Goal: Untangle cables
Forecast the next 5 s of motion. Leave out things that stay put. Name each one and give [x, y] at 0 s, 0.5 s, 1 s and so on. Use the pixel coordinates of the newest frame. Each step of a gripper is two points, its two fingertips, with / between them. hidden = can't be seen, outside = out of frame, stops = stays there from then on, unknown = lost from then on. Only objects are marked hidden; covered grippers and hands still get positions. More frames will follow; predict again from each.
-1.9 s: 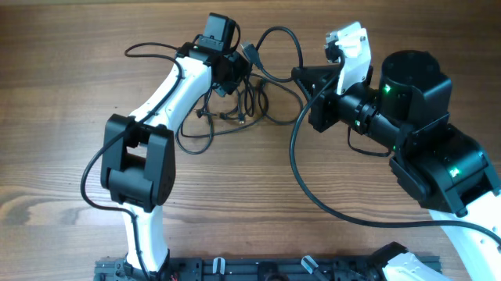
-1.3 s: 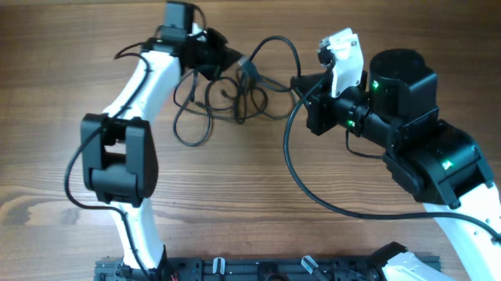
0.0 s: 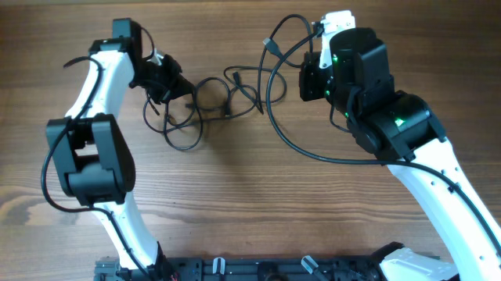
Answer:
thick black cable: [260, 82] [256, 95] [253, 106] [247, 107] [241, 109] [239, 110] [239, 113] [238, 113] [249, 111] [260, 110] [257, 112]
robot's left gripper: [194, 89]/[195, 88] [199, 95]/[202, 92] [196, 96]/[203, 91] [194, 97]/[204, 90] [191, 97]/[202, 90] stops
robot's right gripper: [307, 56]/[308, 56] [305, 83]/[307, 82] [285, 95]/[318, 90] [269, 93]/[304, 86] [260, 93]/[284, 81] [232, 104]/[251, 86] [220, 117]/[236, 100] [230, 105]/[230, 104] [253, 99]/[254, 99] [272, 98]/[274, 96] [264, 107]/[281, 88]

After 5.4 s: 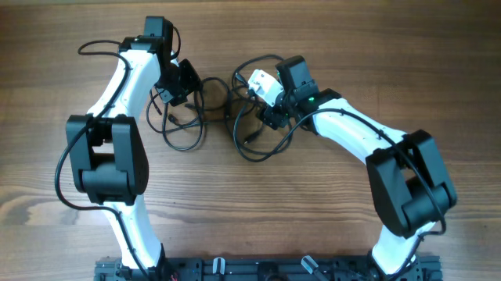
thick black cable: [256, 112] [257, 112] [262, 109] [262, 109] [262, 110] [259, 118] [258, 123] [258, 124] [258, 125] [254, 135] [252, 141]
robot's right gripper: [258, 114]/[271, 91] [254, 111]/[266, 81] [264, 105]/[276, 74] [259, 103]/[267, 74] [263, 118]/[270, 91] [274, 132]/[280, 112] [282, 155]/[299, 138] [275, 118]/[294, 91] [268, 115]/[283, 86] [268, 132]/[281, 105] [267, 145]/[279, 123]

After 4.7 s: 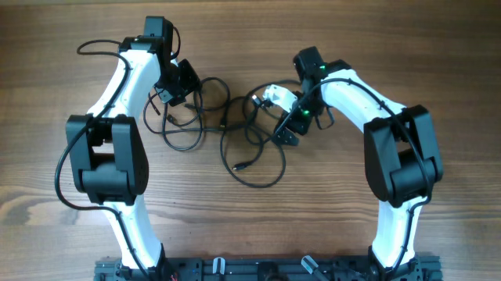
thick black cable: [252, 140] [251, 142] [251, 142] [252, 140] [257, 115] [318, 89] [393, 84] [437, 89] [433, 101] [438, 107] [442, 108]
robot's left gripper: [187, 98]/[201, 89] [187, 98]/[201, 89] [187, 98]/[201, 89] [187, 98]/[201, 89] [187, 98]/[201, 89] [187, 98]/[201, 89] [187, 99]/[201, 89] [187, 99]/[201, 89] [187, 99]/[201, 89] [194, 94]/[194, 94] [205, 94]/[205, 94]
robot's right gripper: [274, 144]/[285, 119] [257, 140]/[272, 118] [251, 143]/[272, 119] [265, 131]/[265, 131] [270, 97]/[271, 97] [343, 56]/[343, 56] [456, 58]/[457, 58] [448, 88]/[478, 108] [420, 86]/[449, 110] [380, 97]/[386, 101] [303, 98]/[318, 104]

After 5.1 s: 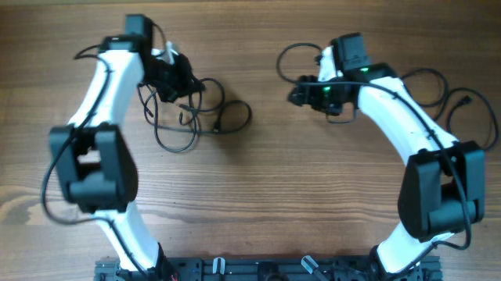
thin black cable: [173, 116] [153, 103] [153, 107] [157, 107] [159, 107] [159, 108] [159, 108] [162, 111] [166, 113] [177, 114] [193, 115]
black USB cable: [213, 108] [177, 83] [168, 90] [180, 86] [195, 82] [196, 84] [196, 87] [197, 95] [205, 101] [218, 98] [218, 74]
robot's left gripper: [204, 86]/[204, 86] [150, 18]/[150, 17] [147, 43]/[148, 43] [193, 39]/[193, 39] [202, 51]/[202, 51] [203, 55]/[203, 55] [204, 61]/[204, 61] [204, 73]/[204, 72] [222, 82]/[222, 82] [235, 81]/[235, 81] [203, 73]/[206, 70]
robot's right gripper: [287, 98]/[310, 105] [252, 113]/[283, 114] [227, 123]/[242, 110] [221, 113]/[241, 112] [201, 120]/[224, 123] [201, 110]/[223, 116] [197, 122]/[215, 117] [199, 115]/[210, 105] [178, 110]/[194, 92] [194, 100]/[194, 100] [222, 80]/[222, 80]

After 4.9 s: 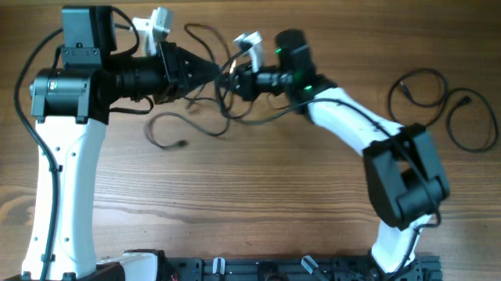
thin black cable: [192, 114] [199, 120] [206, 126] [210, 130] [210, 130] [211, 130] [205, 123] [197, 109] [194, 102] [187, 98] [179, 96]
black USB cable: [217, 73] [224, 75] [232, 76] [236, 76] [237, 76] [237, 76] [237, 77] [232, 94] [234, 118] [251, 136] [274, 152]
robot's left gripper: [214, 71]/[216, 69] [178, 80]/[182, 78] [182, 95]/[191, 90] [199, 106]/[214, 91] [224, 107]/[236, 94] [228, 122]/[241, 109] [229, 98]/[229, 97] [216, 85]/[217, 84] [204, 77]/[204, 77] [205, 71]/[205, 70] [170, 75]/[170, 75]
robot's right gripper: [217, 81]/[217, 81] [220, 80]/[220, 80] [219, 68]/[219, 68] [218, 64]/[218, 64] [218, 64]/[218, 64] [218, 65]/[218, 65] [218, 68]/[218, 68] [215, 97]/[215, 97] [218, 125]/[218, 125] [249, 139]/[249, 139] [289, 148]/[289, 148]

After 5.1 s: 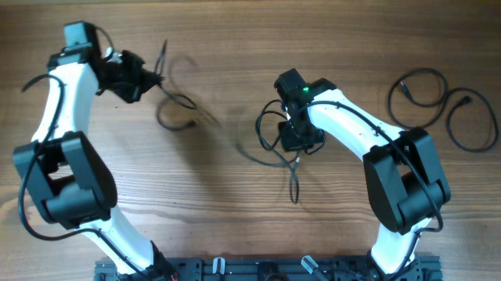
thin black cable: [177, 95] [151, 98] [152, 101] [154, 102] stops
black USB cable: [279, 155] [290, 153] [284, 149] [252, 141] [246, 148] [253, 143] [265, 138] [263, 138] [250, 137] [234, 137] [241, 139]
robot's left gripper: [160, 79]/[160, 79] [146, 89]/[147, 87] [156, 100]/[167, 84] [146, 104]/[172, 80] [144, 102]/[172, 81] [143, 102]/[172, 81] [144, 100]/[173, 81] [158, 72]/[185, 67] [179, 83]/[200, 73] [203, 91]/[216, 73] [214, 79]/[221, 57]
robot's right gripper: [296, 148]/[296, 148] [319, 145]/[320, 144] [311, 141]/[340, 129] [280, 119]/[311, 97] [273, 145]/[299, 117] [300, 130]/[332, 108] [323, 102]/[350, 75] [313, 109]/[343, 83] [285, 118]/[316, 97] [257, 127]/[280, 103] [255, 126]/[277, 102]

